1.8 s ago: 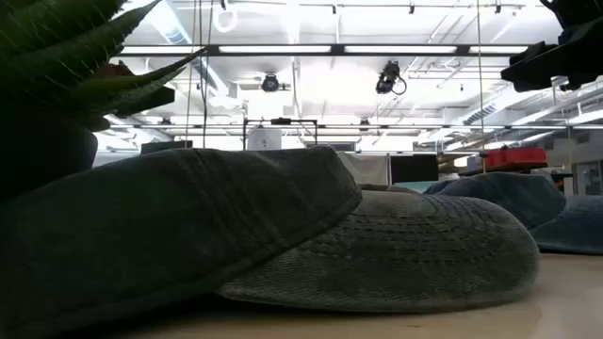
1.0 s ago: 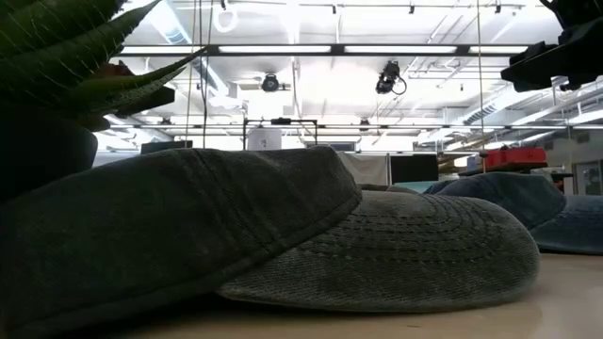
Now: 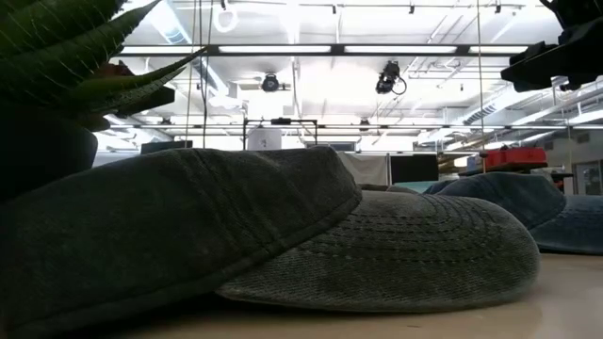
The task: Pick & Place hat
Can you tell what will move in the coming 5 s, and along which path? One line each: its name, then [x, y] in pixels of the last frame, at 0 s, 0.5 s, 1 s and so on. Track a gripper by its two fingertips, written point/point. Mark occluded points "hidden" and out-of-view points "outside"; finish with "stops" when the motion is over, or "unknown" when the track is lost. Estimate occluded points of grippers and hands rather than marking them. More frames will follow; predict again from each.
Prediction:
robot's left gripper: [172, 101]/[172, 97] [172, 101]/[172, 97] [172, 101]/[172, 97] [172, 101]/[172, 97] [172, 101]/[172, 97] [172, 100]/[172, 96] [172, 100]/[172, 94] [178, 76]/[179, 66] [202, 91]/[203, 83] [130, 101]/[133, 83] [67, 135]/[68, 117]

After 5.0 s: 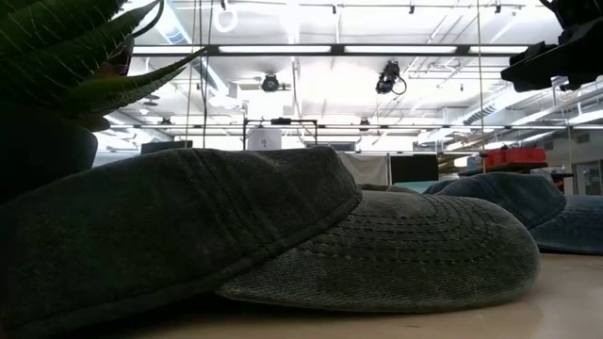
dark blue denim cap: hidden hidden hidden hidden hidden hidden [160, 124] [166, 156] hidden hidden hidden
robot's left gripper: [67, 135]/[68, 117] [14, 162]/[13, 148] outside outside outside [34, 93]/[33, 92] [155, 90]/[155, 90] [188, 142]/[187, 142] [195, 165]/[194, 166] [206, 155]/[205, 156] [196, 164]/[195, 165]
robot's right gripper: [523, 71]/[502, 79] [520, 86]/[500, 77] [594, 11]/[550, 16] [474, 93]/[481, 106] [484, 106]/[493, 117] [491, 105]/[502, 115] [488, 106]/[498, 117] [468, 51]/[470, 66] [449, 35]/[447, 51] [444, 35]/[443, 51] [444, 36]/[443, 52]

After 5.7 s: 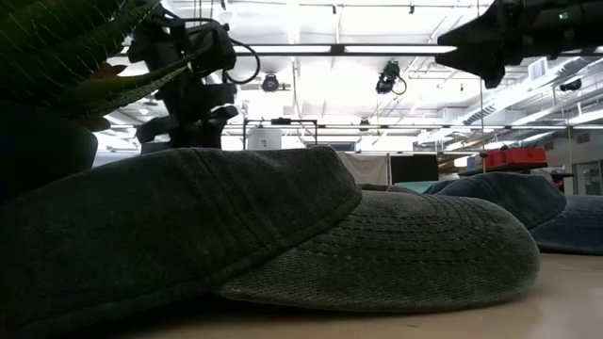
blue denim cap: [523, 213] [523, 213] [523, 213] [523, 214] [515, 192] [460, 147] [390, 134] [381, 134] [371, 134] [360, 137] [317, 77]
robot's left gripper: [219, 171]/[210, 175] [250, 123]/[242, 127] [267, 105]/[260, 109] [266, 105]/[260, 109] [266, 105]/[260, 109] [279, 89]/[273, 91] [317, 32]/[313, 25] [362, 70]/[361, 69] [343, 107]/[342, 107] [341, 109]/[341, 109] [298, 52]/[299, 52]
robot's right gripper: [437, 43]/[434, 61] [454, 43]/[450, 72] [524, 126]/[541, 145] [515, 185]/[535, 193] [530, 195]/[531, 196] [440, 132]/[440, 132] [393, 126]/[393, 126] [386, 123]/[386, 123] [381, 120]/[381, 121] [375, 117]/[376, 121] [404, 66]/[405, 79]

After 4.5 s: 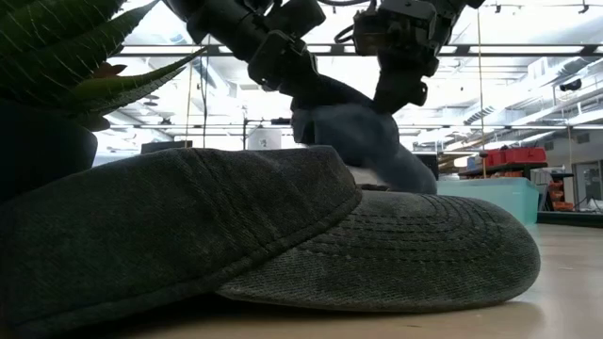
blue denim cap: [360, 137] [317, 77] [221, 113] [211, 144] [196, 159] stops
grey-brown visor: [369, 205] [369, 205] [369, 205] [369, 205] [369, 205] [369, 205] [369, 205] [369, 205] [370, 196] [370, 172] [371, 149]
robot's left gripper: [341, 109]/[341, 109] [298, 52]/[299, 52] [223, 98]/[223, 98] [222, 130]/[222, 130] [194, 145]/[194, 145] [207, 105]/[205, 98] [224, 116]/[222, 110] [248, 99]/[247, 93] stops
robot's right gripper: [375, 117]/[376, 121] [404, 66]/[405, 79] [404, 61]/[406, 70] [399, 60]/[401, 69] [399, 60]/[401, 69] [397, 59]/[399, 68] [397, 80]/[399, 88] [401, 113]/[403, 116] [375, 147]/[378, 151] [378, 203]/[381, 198] [374, 141]/[375, 141]

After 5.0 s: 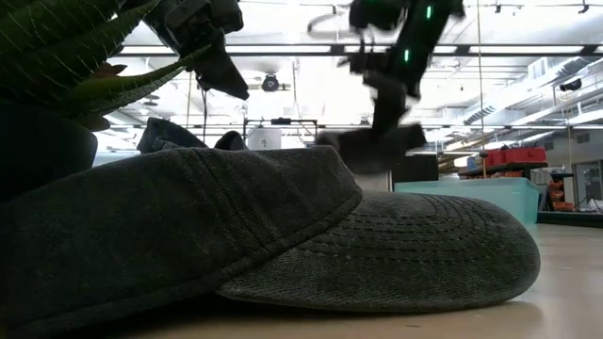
grey-brown visor: [371, 149] [441, 91] [449, 163] [454, 177] [459, 192] [464, 203] stops
robot's left gripper: [247, 100]/[246, 94] [247, 100]/[246, 94] [247, 100]/[246, 94] [247, 100]/[246, 94] [247, 100]/[246, 94] [247, 100]/[246, 94] [245, 102]/[245, 95] [250, 98]/[250, 92] [255, 93]/[255, 86] [258, 89]/[258, 82] [263, 85]/[263, 79]
robot's right gripper: [374, 141]/[375, 141] [466, 82]/[467, 82] [482, 151]/[482, 151] [501, 180]/[506, 179] [471, 133]/[481, 130] [562, 52]/[576, 60] outside outside outside outside [542, 79]/[542, 79]

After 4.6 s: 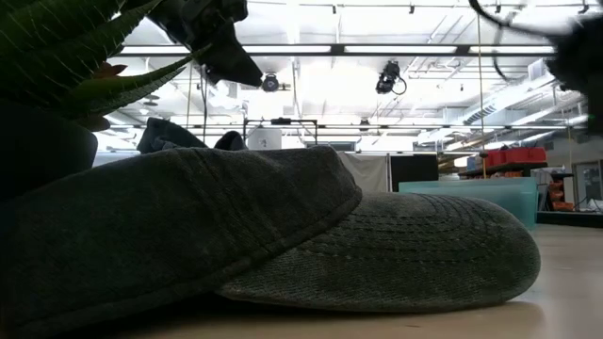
olive green visor: [254, 237] [254, 237] [254, 237] [254, 237] [254, 237] [254, 237] [254, 237] [277, 228] [316, 213] [348, 196] [354, 171]
dark olive visor: hidden hidden [482, 128] [479, 150] [476, 177] stops
robot's left gripper: [260, 87]/[260, 80] [263, 84]/[264, 77] [264, 83]/[265, 77] [264, 83]/[265, 77] [261, 87]/[262, 80] [261, 87]/[261, 81] [260, 56]/[251, 46] [286, 133]/[265, 123] [274, 189]/[251, 185] [326, 115]/[326, 115] [327, 109]/[327, 109]
robot's right gripper: outside [513, 78]/[513, 78] [475, 100]/[475, 100] [465, 146]/[465, 146] [465, 173]/[463, 172] [486, 143]/[479, 139] [450, 112]/[450, 114] [463, 108]/[463, 111] [443, 111]/[443, 114] [438, 110]/[439, 113] [430, 110]/[432, 113]

